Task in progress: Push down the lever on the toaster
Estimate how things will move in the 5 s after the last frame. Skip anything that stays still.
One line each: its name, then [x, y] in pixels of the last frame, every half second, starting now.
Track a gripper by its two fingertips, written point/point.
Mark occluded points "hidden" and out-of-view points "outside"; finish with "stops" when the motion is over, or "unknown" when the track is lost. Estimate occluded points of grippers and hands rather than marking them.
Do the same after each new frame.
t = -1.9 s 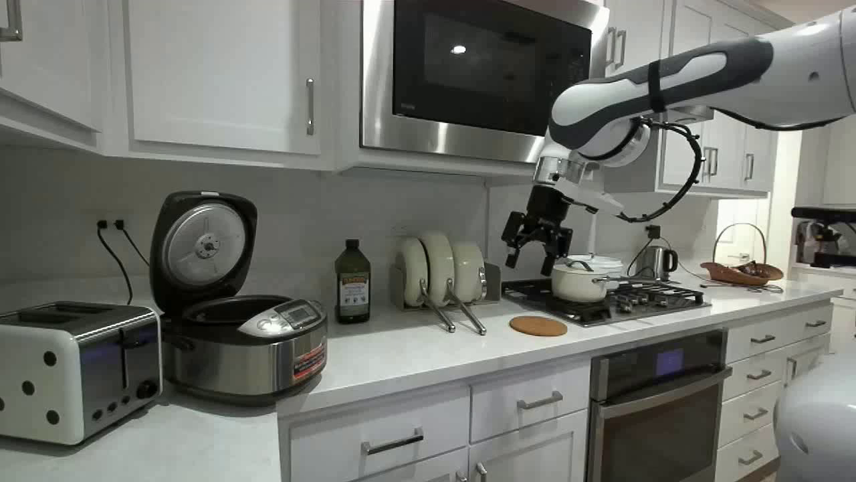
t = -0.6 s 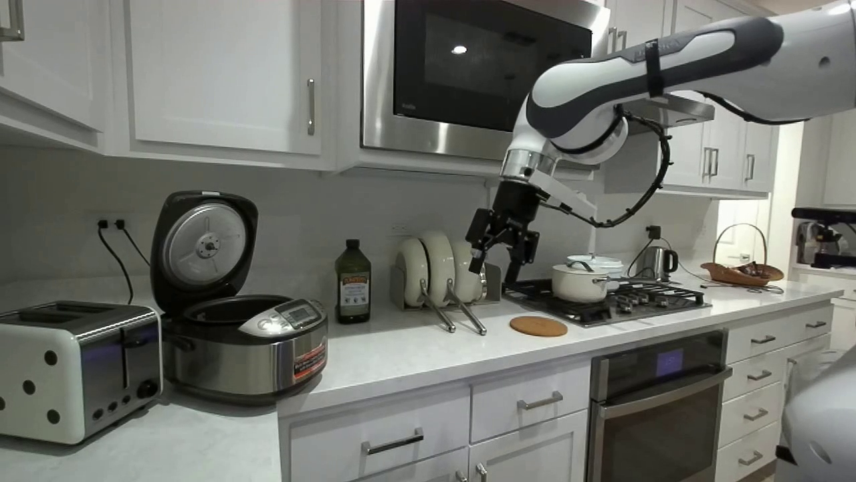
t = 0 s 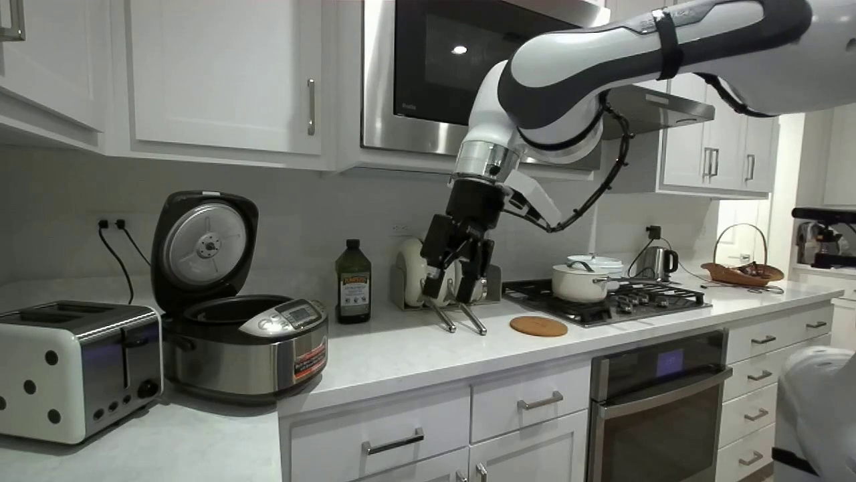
gripper: [458, 302]/[428, 296] [408, 314]/[378, 318] [402, 317]/[371, 321] [316, 340]/[265, 349] [256, 328]/[197, 340] [216, 310]/[151, 321] [201, 314]/[132, 324] [205, 319]/[136, 334] [195, 296]/[122, 318] [165, 310]/[88, 339] [182, 305]/[117, 331]

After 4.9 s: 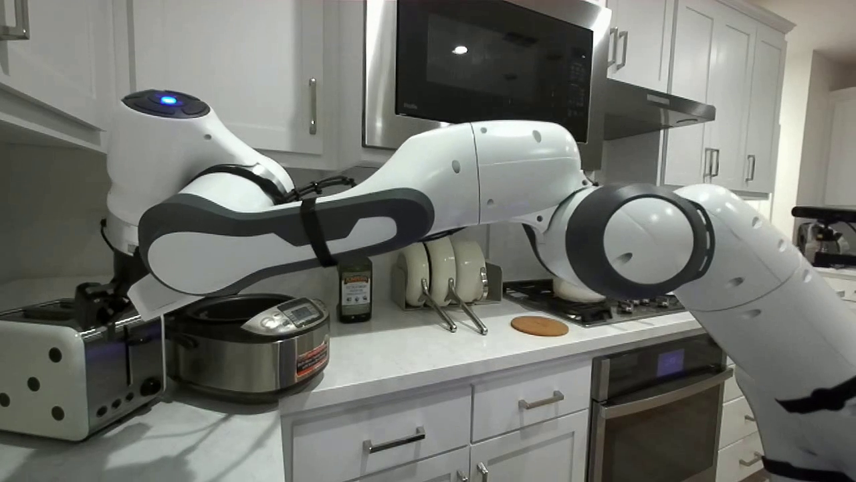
gripper: [177, 306]/[110, 333] [183, 311]/[120, 335] [158, 322]/[123, 334] [142, 319]/[142, 319] [132, 318]/[132, 318] [136, 310]/[135, 310] [142, 318]/[142, 319] [141, 332]/[141, 333] stops

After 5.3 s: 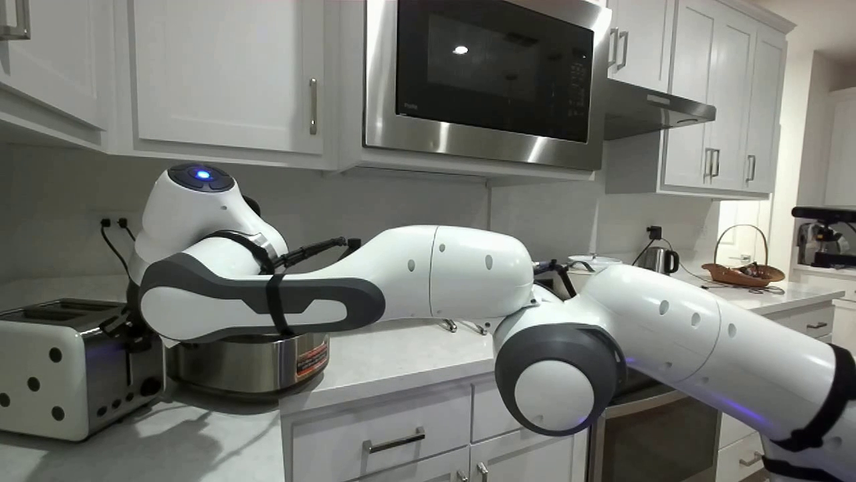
black toaster lever: [142, 347] [142, 352] [142, 358] [143, 370] [143, 372] [143, 375] hidden hidden hidden hidden hidden
gripper: [140, 341]/[140, 341] [141, 349]/[141, 349] [143, 354]/[143, 354] [146, 369]/[146, 369] [147, 372]/[147, 373] [149, 377]/[148, 377] [149, 378]/[148, 378] [161, 398]/[160, 398] [174, 423]/[174, 424] [159, 408]/[159, 409] [148, 354]/[148, 354]

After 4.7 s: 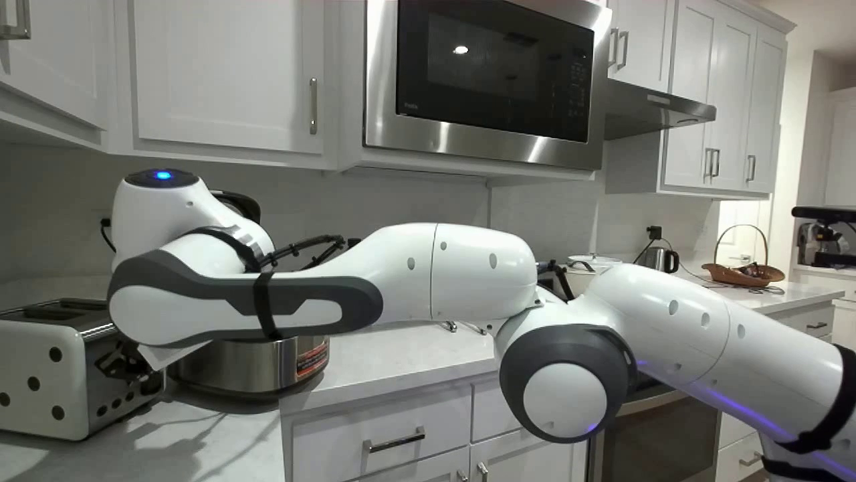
gripper: [150, 383]/[149, 383] [149, 334]/[148, 334] [121, 288]/[120, 288] [132, 270]/[131, 270] [155, 302]/[154, 302] [160, 319]/[160, 319] [144, 319]/[144, 319] [127, 322]/[126, 323] [132, 340]/[131, 340] [136, 366]/[136, 366] [165, 405]/[165, 406]

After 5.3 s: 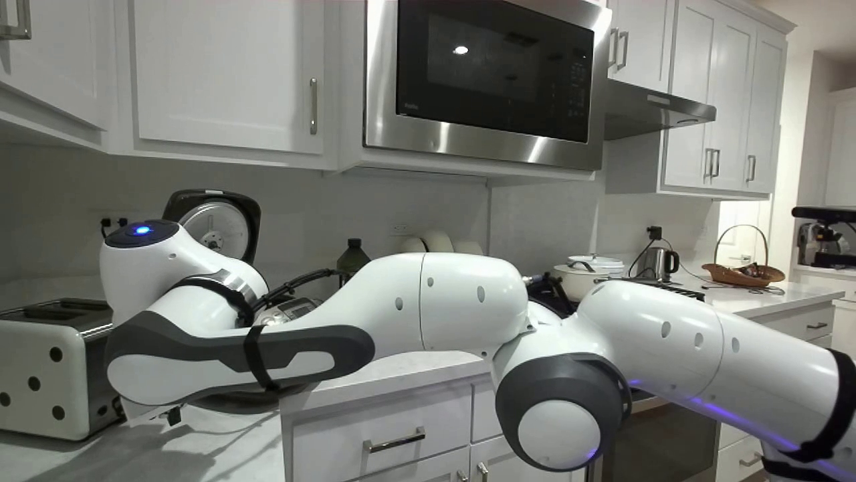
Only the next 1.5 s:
gripper: [174, 418]/[173, 418] [190, 406]/[189, 407] [193, 353]/[183, 357] [207, 326]/[154, 346]

